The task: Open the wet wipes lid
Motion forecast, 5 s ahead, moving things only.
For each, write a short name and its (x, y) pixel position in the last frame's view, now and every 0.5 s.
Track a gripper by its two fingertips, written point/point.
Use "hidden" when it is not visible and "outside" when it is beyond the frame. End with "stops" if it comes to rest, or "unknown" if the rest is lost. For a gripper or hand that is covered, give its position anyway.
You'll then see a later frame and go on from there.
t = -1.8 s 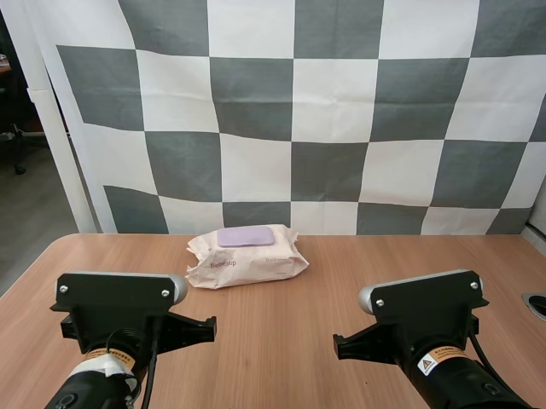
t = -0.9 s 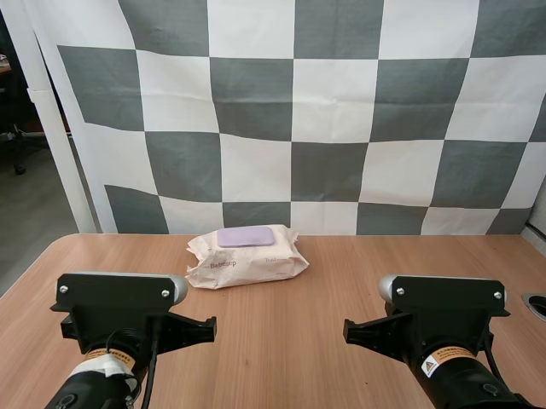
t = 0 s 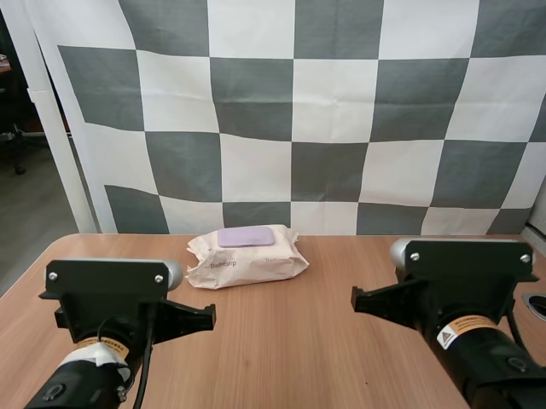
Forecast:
wet wipes pack with purple lid: (247, 256) (247, 256) (247, 256) (247, 256) (247, 256) (247, 256) (247, 256) (247, 256) (250, 257) (255, 258) (260, 259)
robot's left gripper: (164, 276)/(164, 276) (130, 204)/(130, 204) (129, 174)/(129, 174) (147, 192)/(195, 212) (186, 217)/(223, 241) (189, 250)/(223, 274) (199, 253)/(230, 271) (211, 247)/(236, 268) (223, 266)/(235, 277) (238, 273)/(243, 277) (238, 275)/(242, 278)
robot's right gripper: (407, 268)/(407, 268) (456, 162)/(456, 162) (412, 165)/(412, 165) (357, 189)/(398, 172) (345, 198)/(390, 177) (340, 190)/(382, 170) (334, 189)/(376, 167) (326, 196)/(366, 176) (317, 209)/(352, 185) (285, 227)/(313, 203) (265, 261)/(275, 225)

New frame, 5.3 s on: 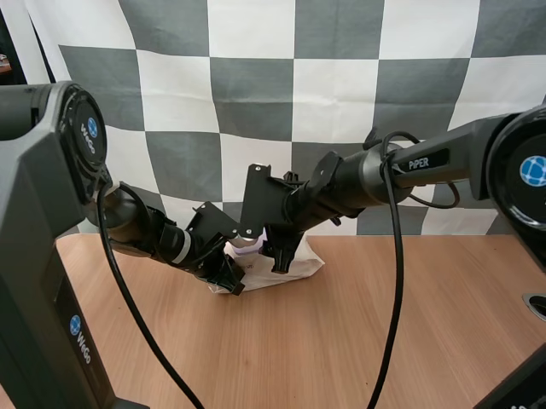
robot's left gripper: (238, 275)/(242, 278) (238, 275)/(241, 278) (238, 275)/(241, 278) (238, 276)/(240, 278) (238, 278)/(240, 280) (240, 279)/(242, 281) (241, 279)/(242, 281) (241, 279)/(242, 281) (229, 250)/(247, 274) (211, 198)/(235, 230) (257, 175)/(258, 176)
robot's right gripper: (265, 253)/(270, 215) (268, 252)/(274, 216) (269, 232)/(271, 224) (272, 224)/(272, 222) (261, 199)/(262, 197) (259, 203)/(260, 200) (270, 222)/(270, 221) (269, 209)/(269, 209) (305, 140)/(305, 140) (347, 65)/(347, 65) (368, 13)/(368, 13)

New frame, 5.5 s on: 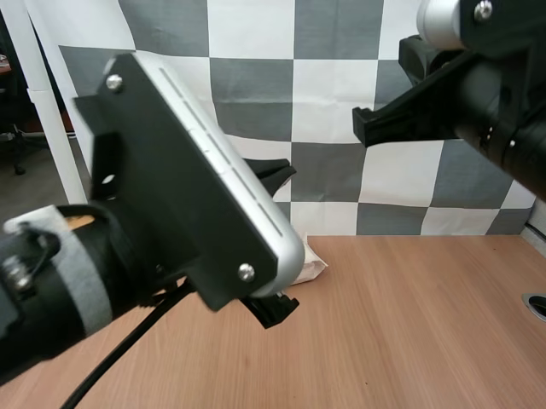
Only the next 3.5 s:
robot's left gripper: (287, 193)/(287, 193) (200, 207)/(200, 207) (161, 249)/(161, 249) (165, 264)/(165, 264) (158, 291)/(158, 292) (145, 292)/(145, 292) stops
robot's right gripper: (378, 17)/(378, 17) (419, 158)/(419, 158) (395, 248)/(395, 248) (385, 263)/(385, 263) (375, 285)/(375, 285) (375, 306)/(375, 306) stops

